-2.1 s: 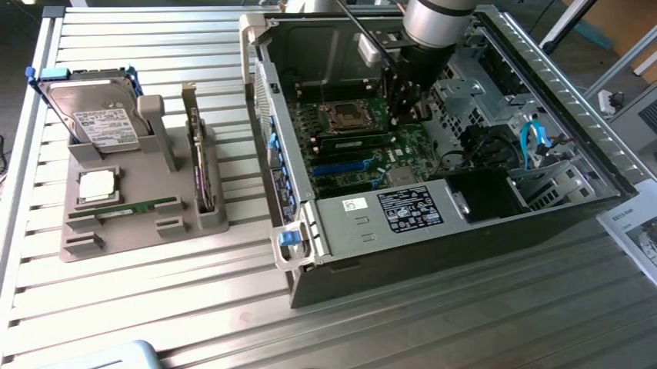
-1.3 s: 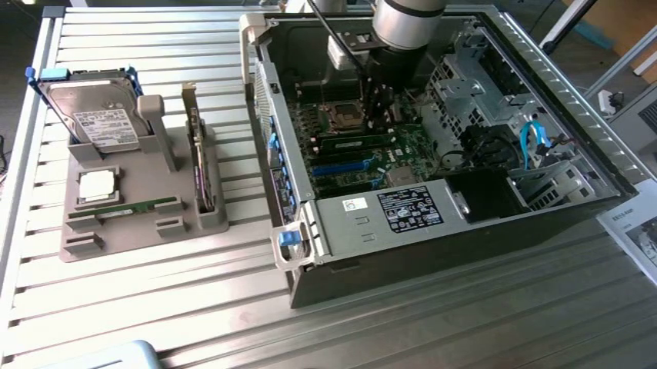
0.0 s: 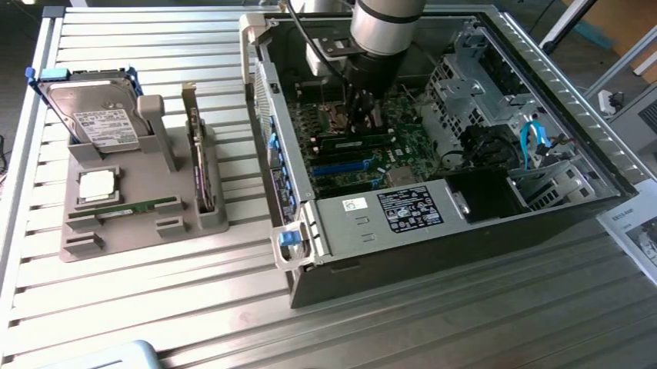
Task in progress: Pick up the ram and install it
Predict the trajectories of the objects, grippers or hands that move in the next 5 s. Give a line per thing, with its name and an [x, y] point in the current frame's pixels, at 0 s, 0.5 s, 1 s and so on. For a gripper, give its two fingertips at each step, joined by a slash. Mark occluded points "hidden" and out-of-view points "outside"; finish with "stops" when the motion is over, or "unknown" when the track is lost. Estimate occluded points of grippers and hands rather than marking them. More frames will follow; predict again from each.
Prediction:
gripper: [353, 134]/[353, 135] [353, 136]/[353, 136] [352, 138]/[352, 138] [352, 140]/[352, 140] [354, 131]/[354, 132] [358, 120]/[358, 120] stops

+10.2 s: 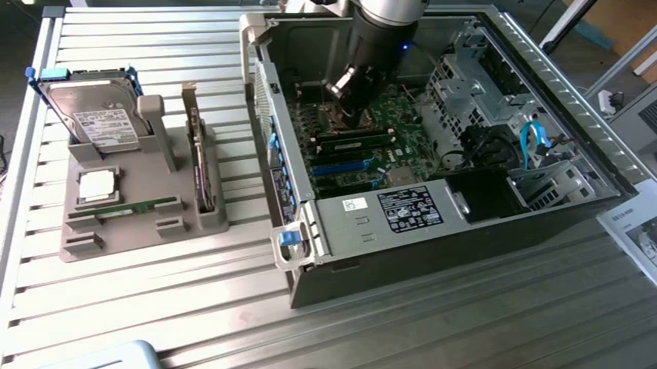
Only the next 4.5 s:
gripper: [354, 123]/[353, 123] [353, 123]/[353, 123] [352, 122]/[351, 122] [351, 122]/[351, 122] [362, 122]/[362, 122] [369, 121]/[369, 121] [370, 121]/[369, 121] [370, 121]/[369, 121] [362, 123]/[362, 123] [362, 123]/[362, 123]

